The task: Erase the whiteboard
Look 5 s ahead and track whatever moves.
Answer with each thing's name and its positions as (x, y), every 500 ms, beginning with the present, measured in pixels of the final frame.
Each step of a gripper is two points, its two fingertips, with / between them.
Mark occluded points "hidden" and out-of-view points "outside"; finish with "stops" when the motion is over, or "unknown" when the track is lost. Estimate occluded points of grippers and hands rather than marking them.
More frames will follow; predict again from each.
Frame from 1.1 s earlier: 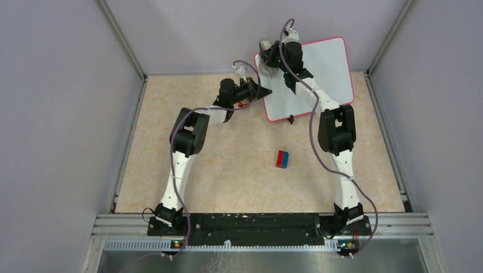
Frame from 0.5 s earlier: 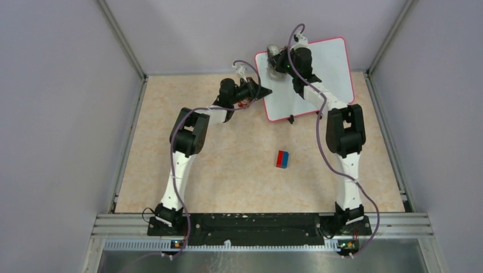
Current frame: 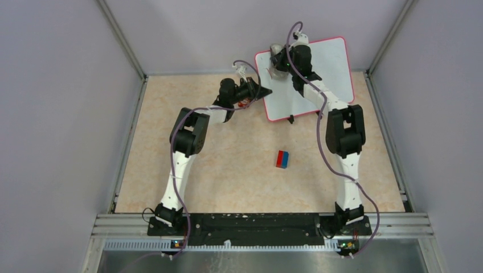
grey wiping cloth: (278, 62) (263, 62) (284, 63) (267, 68) (279, 72) (283, 74) (271, 81) (277, 82) (289, 79) (323, 97) (294, 97)
robot's right gripper: (270, 60)/(270, 60) (258, 60)/(258, 60) (279, 61)/(279, 61) (260, 66)/(260, 66) (280, 71)/(280, 71) (272, 71)/(272, 71) (267, 83)/(267, 83) (274, 86)/(274, 86) (272, 70)/(272, 70) (322, 94)/(322, 94) (289, 92)/(289, 92)

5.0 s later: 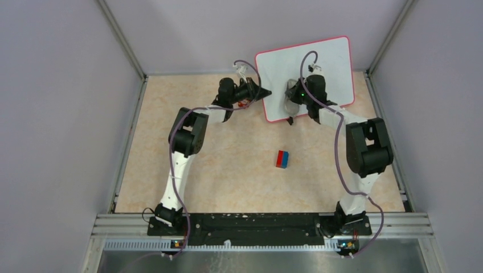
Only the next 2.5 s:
grey wiping cloth: (292, 97) (316, 127) (318, 157) (312, 165) stops
robot's left gripper: (268, 92)/(269, 92) (266, 94)/(267, 94) (255, 100)/(263, 100) (239, 107)/(251, 109) (210, 114)/(226, 121) (185, 99)/(204, 115)
robot's right gripper: (289, 93)/(289, 93) (314, 119)/(314, 119) (314, 150)/(314, 150) (303, 160)/(309, 161) (303, 141)/(322, 143) (370, 116)/(396, 116)

